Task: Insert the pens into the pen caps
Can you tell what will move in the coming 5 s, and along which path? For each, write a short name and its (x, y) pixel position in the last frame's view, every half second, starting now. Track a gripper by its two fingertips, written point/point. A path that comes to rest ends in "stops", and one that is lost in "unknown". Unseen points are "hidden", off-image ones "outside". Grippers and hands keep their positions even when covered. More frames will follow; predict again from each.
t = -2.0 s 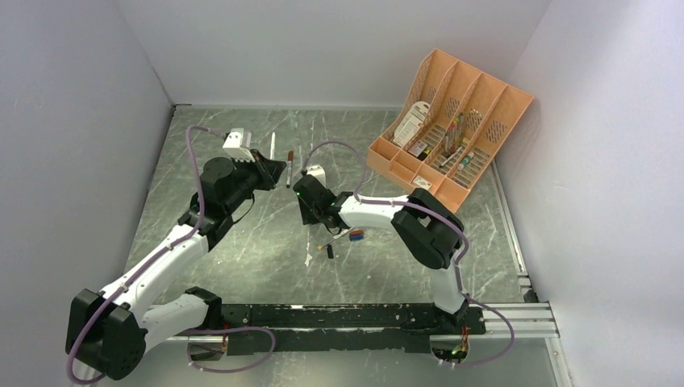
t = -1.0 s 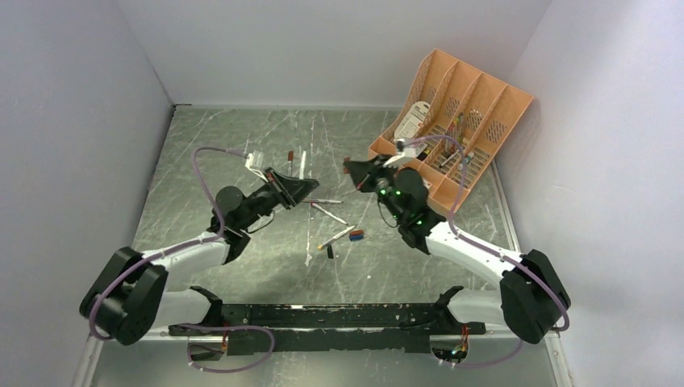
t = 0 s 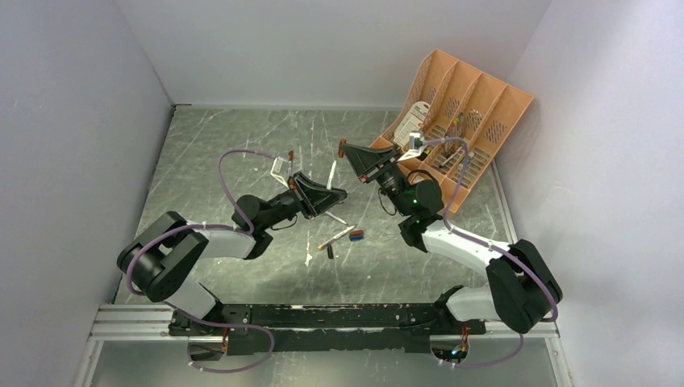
white pen with green end: (330, 180) (331, 179) (333, 179) (336, 179) (339, 178) (342, 175) (338, 180) (339, 182) (343, 176) (342, 166) (341, 158)
red-brown pen cap: (342, 149) (340, 149) (341, 150) (342, 155) (347, 155) (352, 157) (351, 161) (353, 162) (361, 158) (362, 151) (362, 145)
robot's left gripper: (346, 193)/(346, 193) (347, 193)/(347, 194) (347, 193)/(348, 193) (352, 189)/(352, 190) (355, 188)/(355, 189) (358, 187)/(358, 188) (353, 190)/(353, 192) (354, 194)/(353, 195) (358, 188)/(357, 189) (357, 180)/(357, 181) (351, 172)/(351, 173)
robot's right gripper: (343, 144)/(344, 144) (341, 143)/(342, 143) (340, 146)/(341, 146) (344, 151)/(345, 151) (345, 154)/(346, 153) (344, 173)/(350, 162) (342, 164)/(355, 150) (339, 161)/(341, 160) (343, 160)/(344, 158) (345, 152)/(346, 150) (340, 146)/(342, 143)

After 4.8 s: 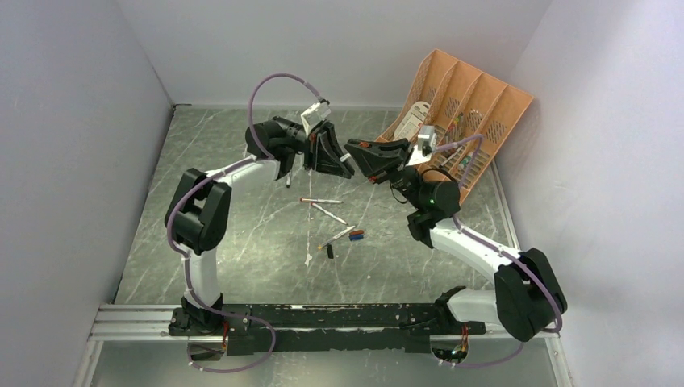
white pen with green end: (342, 159) (339, 162) (338, 175) (338, 164) (333, 155) (319, 160) hidden (296, 182) stops
red-brown pen cap: (363, 145) (359, 147) (356, 157) (350, 146) (341, 136) (323, 142) hidden hidden hidden hidden hidden
robot's left gripper: (354, 175)/(353, 176) (351, 173)/(350, 174) (353, 194)/(353, 195) (351, 179)/(351, 180) (349, 179)/(349, 179) (328, 159)/(329, 159) (308, 182)/(309, 182) (299, 182)/(302, 182) (296, 181)/(300, 181) (310, 168)/(323, 180) (325, 178)/(326, 193)
robot's right gripper: (343, 148)/(344, 146) (341, 146)/(342, 144) (331, 173)/(335, 166) (345, 193)/(355, 180) (342, 185)/(354, 175) (346, 181)/(358, 172) (345, 187)/(356, 179) (346, 190)/(358, 183) (345, 192)/(358, 185) (343, 198)/(357, 195) (357, 205)/(372, 202)

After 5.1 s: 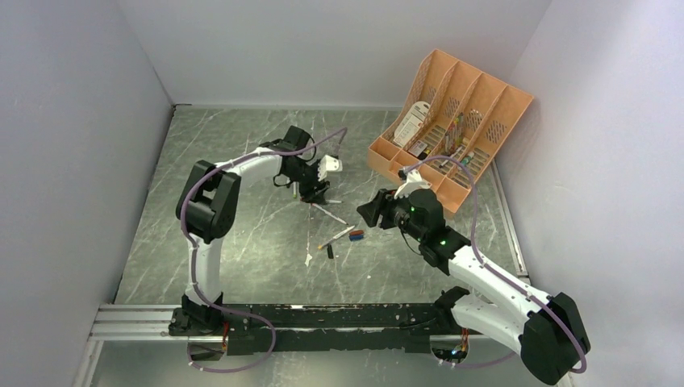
white pen with red end: (322, 201) (322, 201) (330, 197) (351, 192) (367, 192) (371, 191) (372, 189) (357, 183) (327, 169) (332, 177) (334, 180)
robot's left gripper: (326, 190)/(326, 204) (327, 197)/(327, 205) (331, 199)/(331, 199) (351, 181)/(351, 181) (374, 193)/(374, 193) (377, 189)/(376, 194) (382, 201)/(382, 202) (353, 187)/(353, 187) (338, 175)/(338, 176) (339, 185)/(340, 185) (342, 188)/(343, 188)
robot's right gripper: (359, 207)/(373, 205) (361, 209)/(375, 208) (362, 208)/(375, 207) (366, 184)/(380, 185) (371, 175)/(377, 175) (373, 171)/(375, 171) (371, 171)/(373, 171) (374, 173)/(387, 172) (373, 221)/(374, 221) (362, 238)/(363, 238) (355, 223)/(356, 223)

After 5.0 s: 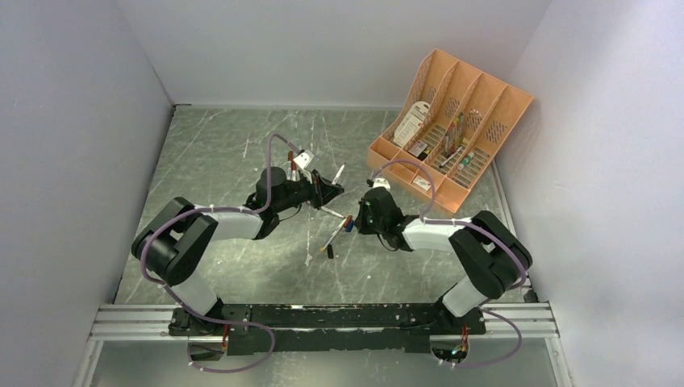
white pen with red end: (335, 181) (336, 181) (335, 183) (334, 184) (333, 185) (334, 186) (348, 196) (352, 196) stops
red-brown pen cap: (347, 222) (347, 222) hidden hidden hidden (356, 199) (362, 171) (361, 162) stops
robot's left gripper: (342, 188)/(343, 188) (343, 188)/(343, 189) (341, 192)/(341, 192) (341, 192)/(341, 193) (340, 193)/(341, 193) (343, 194)/(344, 194) (363, 206)/(363, 206) stops
robot's right gripper: (355, 222)/(356, 222) (347, 209)/(356, 208) (342, 218)/(349, 217) (343, 220)/(351, 219) (345, 217)/(351, 217) (352, 213)/(354, 213) (365, 163)/(366, 163) stops

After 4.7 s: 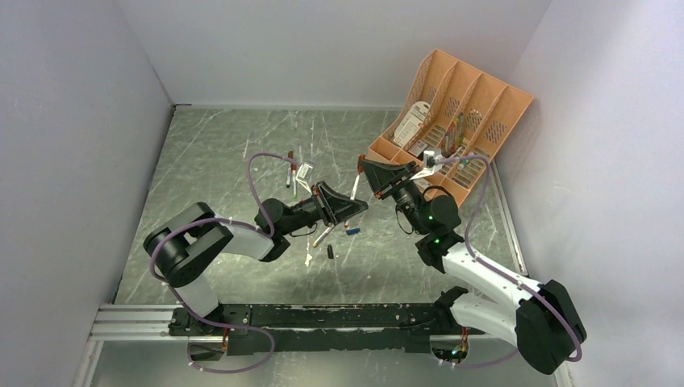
white pen with red end: (353, 195) (354, 195) (356, 192) (359, 188) (360, 183) (357, 179) (357, 184) (358, 184) (363, 177) (355, 175) (327, 170)
red-brown pen cap: (361, 164) (362, 164) (361, 165) (365, 166) (368, 162) (370, 159) (372, 165) (374, 166) hidden hidden (334, 151)
robot's left gripper: (367, 205)/(367, 205) (367, 205)/(367, 206) (369, 203)/(370, 204) (373, 198)/(373, 199) (381, 187)/(381, 187) (372, 188)/(372, 189) (369, 192)/(369, 192) (370, 193)/(369, 193) (377, 187)/(376, 187) (375, 190)/(375, 190) (342, 171)/(342, 171)
robot's right gripper: (363, 160)/(364, 159) (364, 160)/(365, 159) (363, 160)/(364, 160) (367, 164)/(368, 164) (374, 158)/(376, 158) (371, 174)/(384, 168) (361, 163)/(374, 156) (363, 165)/(365, 164) (370, 161)/(372, 160) (370, 164)/(373, 162) (376, 184)/(385, 182)

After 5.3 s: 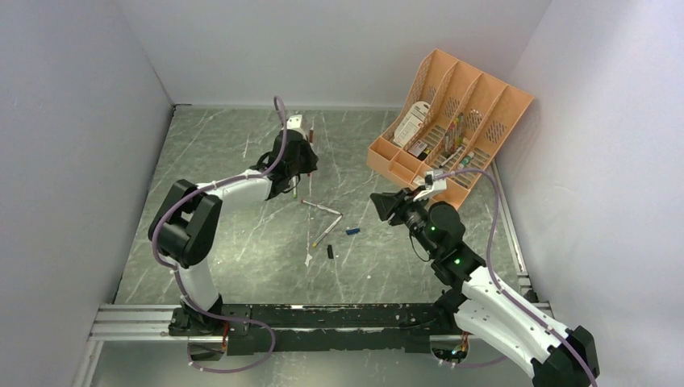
white pen with red end: (310, 156) (306, 176) (305, 182) (305, 182) (305, 182) hidden hidden (305, 182) stops
red-brown pen cap: (311, 136) hidden hidden (305, 161) (305, 161) hidden hidden hidden hidden hidden (305, 161)
white pen with red end: (322, 207) (322, 207) (322, 207) (322, 207) (322, 207) (322, 207) (322, 207) (336, 202) (358, 192) (367, 184) (368, 179)
robot's left gripper: (315, 159)/(316, 159) (302, 182)/(302, 182) (297, 180)/(307, 180) (315, 160)/(331, 171) (322, 190)/(323, 202) (323, 201)/(322, 211) (324, 208)/(323, 210) (336, 209)/(336, 209) (359, 189)/(359, 189) (369, 184)/(369, 184) (369, 178)/(369, 178)
robot's right gripper: (373, 193)/(382, 192) (371, 196)/(380, 195) (367, 203)/(377, 202) (347, 209)/(348, 209) (368, 209)/(370, 209) (370, 215)/(371, 215) (370, 214)/(371, 214) (367, 205)/(368, 205) (364, 182)/(372, 182) (370, 175)/(378, 175) (371, 174)/(384, 174)

